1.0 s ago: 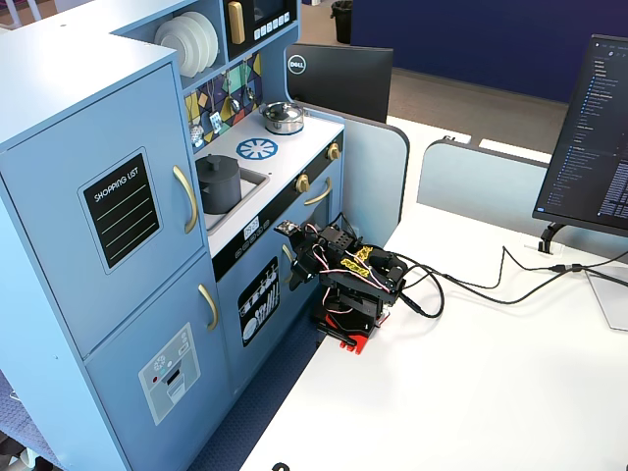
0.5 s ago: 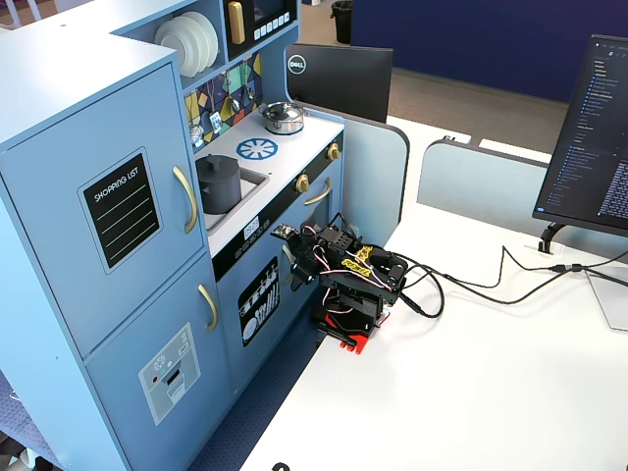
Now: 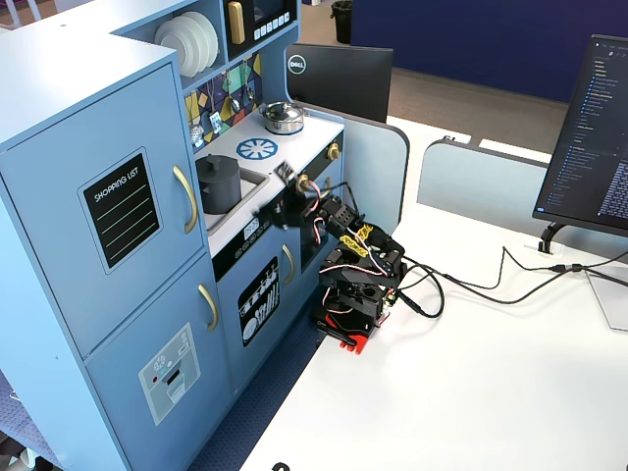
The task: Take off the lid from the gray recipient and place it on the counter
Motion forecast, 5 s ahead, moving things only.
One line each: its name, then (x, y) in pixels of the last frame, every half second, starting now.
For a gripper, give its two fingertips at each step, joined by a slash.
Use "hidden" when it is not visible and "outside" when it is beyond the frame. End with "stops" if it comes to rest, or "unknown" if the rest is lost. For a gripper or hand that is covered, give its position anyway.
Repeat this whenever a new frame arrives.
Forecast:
gray pot lid: (217, 168) (217, 168) (217, 168) (217, 168) (217, 168) (217, 167) (216, 163) (221, 153) (251, 137) (273, 136) (278, 148)
black robot gripper: (252, 215)/(257, 211) (229, 178)/(245, 165) (220, 175)/(236, 163) (211, 172)/(226, 161) (206, 171)/(217, 160) (205, 170)/(210, 162) (206, 164)/(210, 157) (213, 152)/(217, 146) (244, 137)/(249, 131) (266, 133)/(272, 129) (271, 145)/(277, 142)

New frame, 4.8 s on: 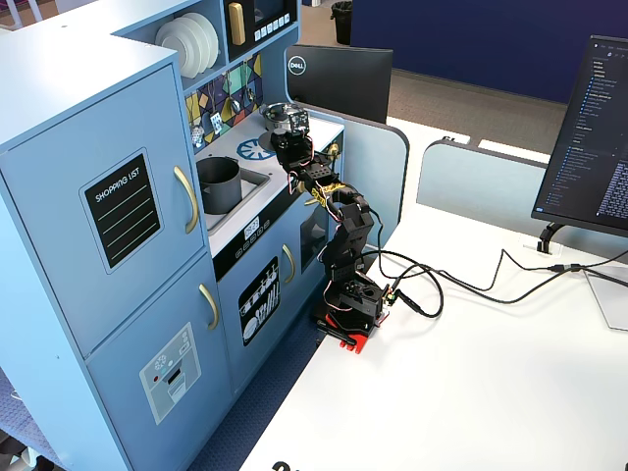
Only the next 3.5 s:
gray pot lid: (279, 142) (277, 155) (276, 160) stops
black robot gripper: (272, 139)/(278, 136) (269, 153)/(276, 149) (268, 158)/(275, 154) (259, 158)/(276, 155) (257, 150)/(280, 146) (262, 168)/(285, 163) (276, 227)/(289, 224) (289, 287)/(292, 285)

